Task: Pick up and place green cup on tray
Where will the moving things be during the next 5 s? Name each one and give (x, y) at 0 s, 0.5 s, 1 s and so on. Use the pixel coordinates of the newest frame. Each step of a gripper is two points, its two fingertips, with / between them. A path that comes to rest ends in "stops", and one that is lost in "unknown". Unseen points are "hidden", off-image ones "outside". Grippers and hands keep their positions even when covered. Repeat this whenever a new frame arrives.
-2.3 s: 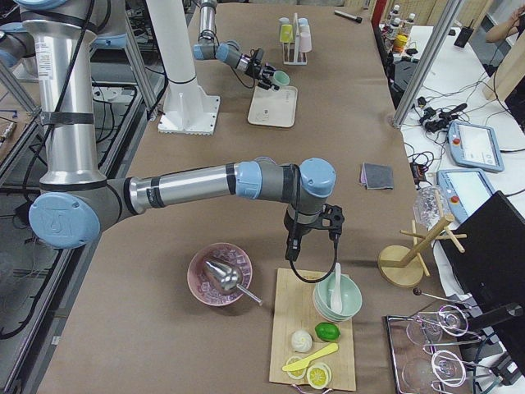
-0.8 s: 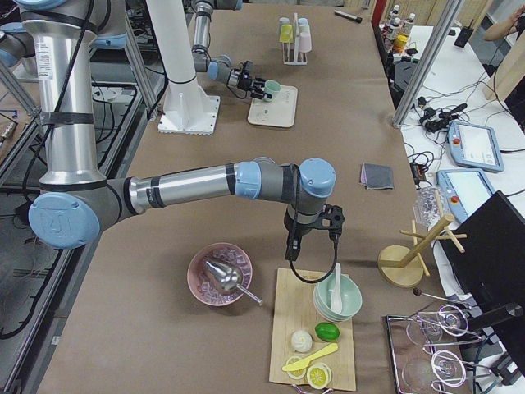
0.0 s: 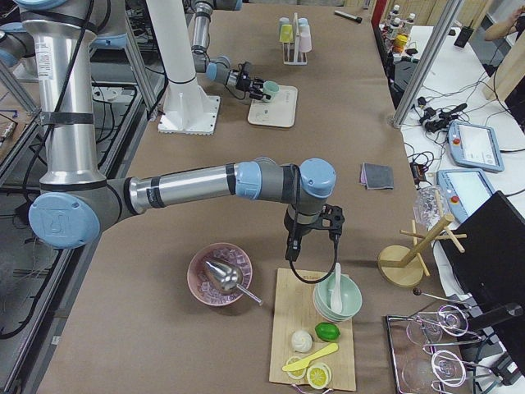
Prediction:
robot's left gripper: (272, 91)/(270, 99) (270, 92)/(268, 100) (269, 92)/(267, 100) (268, 93)/(266, 101) (267, 93)/(265, 101) (266, 91)/(263, 101) (267, 86)/(263, 96) (267, 84)/(263, 94) (269, 75)/(263, 84) (278, 69)/(271, 77) (294, 65)/(288, 73)

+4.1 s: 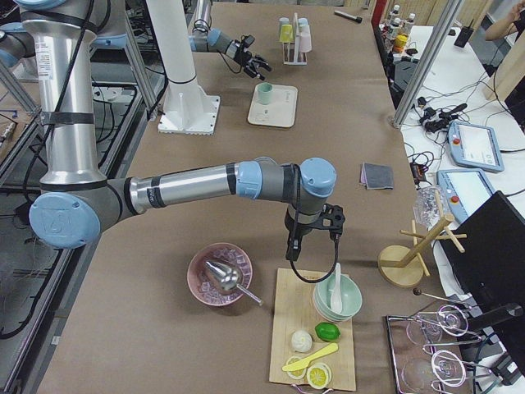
robot's left gripper: (271, 72)/(264, 81) (282, 68)/(276, 76) (297, 63)/(291, 71) (314, 52)/(309, 61) (332, 33)/(328, 41) (329, 9)/(328, 17) outside outside outside outside outside

